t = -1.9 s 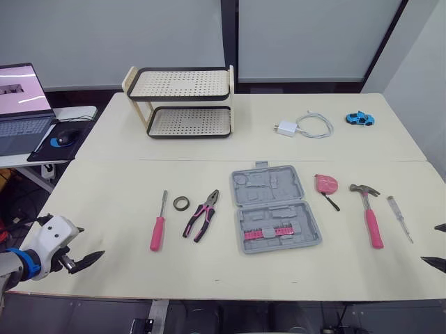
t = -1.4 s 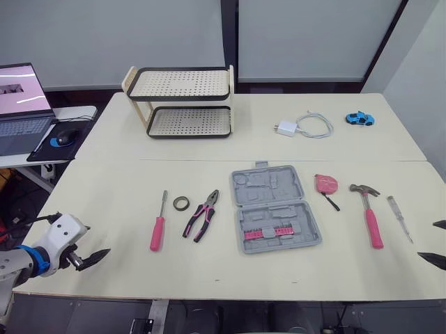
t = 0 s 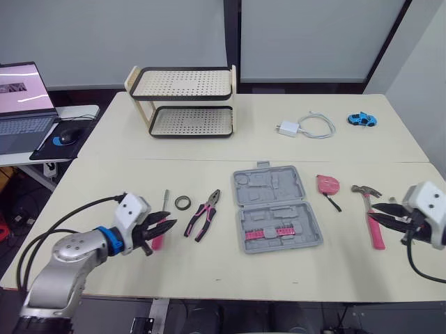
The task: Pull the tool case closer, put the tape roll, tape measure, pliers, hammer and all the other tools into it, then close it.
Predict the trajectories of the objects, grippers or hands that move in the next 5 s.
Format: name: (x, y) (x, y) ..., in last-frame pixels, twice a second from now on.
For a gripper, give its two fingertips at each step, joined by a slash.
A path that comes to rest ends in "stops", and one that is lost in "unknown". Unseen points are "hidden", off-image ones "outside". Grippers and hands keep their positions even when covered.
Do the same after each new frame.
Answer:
gray tool case: (274, 208) (274, 208) (274, 208) (274, 208) (273, 208) (276, 213) (279, 227) (278, 239) (272, 244) (269, 248) (267, 252)
left gripper: (177, 220)/(171, 213) (214, 212)/(210, 209) (230, 210)/(227, 208) (234, 208)/(232, 206) (240, 205)/(237, 204) (243, 211)/(241, 209) (245, 223)/(243, 222) (243, 234)/(240, 233) (239, 238)/(236, 236) (234, 241)/(231, 239) (232, 244)/(229, 242)
right gripper: (367, 214)/(371, 206) (327, 205)/(330, 202) (312, 199)/(314, 197) (308, 201)/(310, 199) (302, 201)/(305, 200) (303, 208)/(306, 207) (309, 223)/(312, 221) (310, 236)/(313, 233) (305, 241)/(308, 240) (301, 245)/(304, 244) (300, 248)/(302, 246)

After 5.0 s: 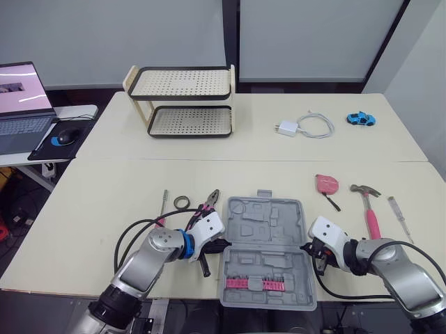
gray tool case: (267, 252) (266, 255) (266, 258) (266, 261) stops
left gripper: (232, 244)/(229, 242) (231, 248)/(229, 246) (231, 250)/(228, 248) (230, 253)/(227, 251) (229, 255)/(226, 253) (226, 257)/(223, 255) (212, 251)/(210, 248) (137, 229)/(134, 228) (108, 231)/(100, 229) (114, 237)/(90, 227) (120, 234)/(98, 217)
right gripper: (300, 248)/(302, 246) (300, 250)/(302, 249) (299, 253)/(302, 251) (299, 255)/(302, 253) (299, 257)/(302, 255) (305, 259)/(307, 257) (323, 252)/(325, 250) (391, 238)/(395, 236) (429, 245)/(435, 240) (420, 254)/(433, 227) (359, 248)/(369, 213)

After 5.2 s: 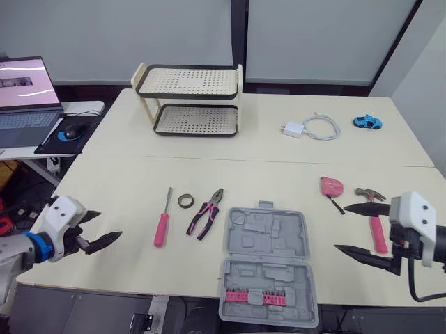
black tape roll: (182, 203) (182, 203) (182, 203) (182, 203) (179, 202) (174, 192) (176, 189) (188, 197) (206, 204) (224, 212) (234, 216)
left gripper: (123, 232)/(101, 213) (155, 216)/(152, 197) (176, 214)/(176, 196) (179, 217)/(180, 200) (182, 210)/(182, 204) (178, 197)/(177, 194) (180, 195)/(178, 192) (192, 203)/(190, 200) (210, 211)/(208, 207) (228, 219)/(226, 215) (238, 223)/(237, 219)
right gripper: (334, 246)/(344, 208) (293, 243)/(300, 207) (276, 244)/(285, 208) (271, 244)/(281, 208) (267, 244)/(277, 207) (265, 240)/(274, 203) (266, 241)/(276, 205) (268, 246)/(279, 209) (269, 248)/(280, 212) (269, 251)/(281, 215) (269, 253)/(282, 218)

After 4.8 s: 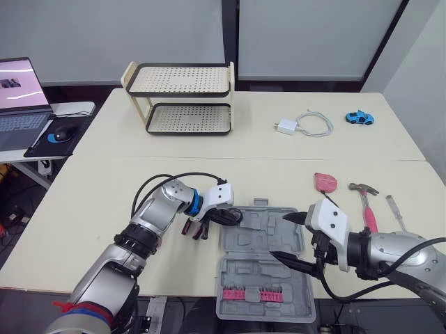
left gripper: (238, 223)/(237, 219) (238, 223)/(237, 218) (239, 223)/(238, 202) (238, 212)/(234, 207) (238, 212)/(237, 208) (236, 210)/(235, 206) (234, 207)/(233, 203) (232, 205)/(231, 201) (153, 198)/(150, 195) (112, 237)/(90, 230) (130, 232)/(107, 215)
right gripper: (269, 252)/(282, 217) (269, 255)/(282, 221) (271, 255)/(284, 221) (269, 251)/(283, 217) (268, 250)/(282, 215) (269, 245)/(283, 211) (269, 240)/(284, 207) (270, 235)/(284, 202) (360, 237)/(384, 212) (410, 248)/(438, 224) (394, 244)/(420, 221)

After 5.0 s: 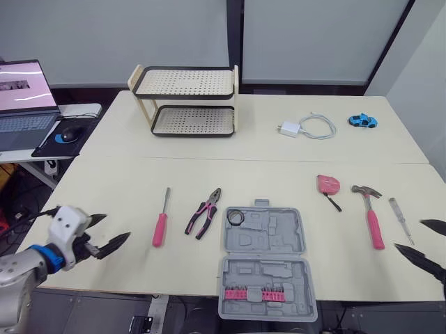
pink tape measure: (326, 184) (326, 184) (326, 184) (326, 184) (328, 190) (332, 203) (336, 230) (340, 256) (341, 267) (340, 270) (340, 273)
left gripper: (130, 232)/(107, 215) (212, 219)/(201, 186) (252, 223)/(246, 187) (261, 224)/(256, 188) (264, 230)/(260, 193) (259, 244)/(258, 206) (256, 265)/(259, 223) (254, 282)/(261, 238) (254, 287)/(261, 242) stops
right gripper: (394, 244)/(420, 221) (323, 216)/(347, 201) (318, 201)/(333, 196) (319, 197)/(328, 194) (324, 201)/(329, 199) (336, 218)/(340, 215) (342, 248)/(346, 245) (340, 276)/(344, 274) (337, 287)/(341, 285) (337, 292)/(341, 290) (335, 295)/(340, 292)

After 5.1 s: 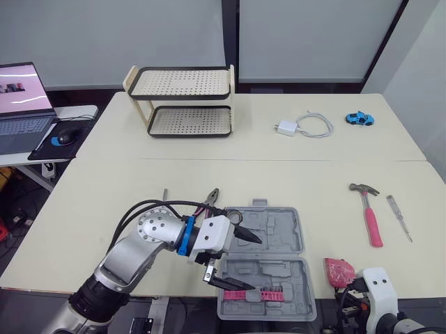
pink tape measure: (340, 273) (340, 273) (342, 276) (342, 276) (343, 276) (342, 275) (336, 259) (319, 232) (296, 222) (291, 221) (288, 220)
left gripper: (256, 289)/(263, 243) (258, 286)/(264, 241) (264, 290)/(270, 242) (266, 295)/(272, 246) (267, 300)/(273, 250) (267, 302)/(274, 252) (261, 285)/(264, 238) (251, 254)/(248, 215) (244, 242)/(239, 206) (245, 245)/(241, 209) (247, 245)/(243, 209)
right gripper: (334, 295)/(340, 292) (336, 303)/(358, 296) (351, 289)/(351, 249) (348, 291)/(346, 253) (346, 293)/(342, 257) (343, 292)/(339, 259) (335, 274)/(335, 244) (318, 246)/(319, 217) (296, 234)/(296, 210) (292, 233)/(292, 209) (289, 233)/(289, 208)

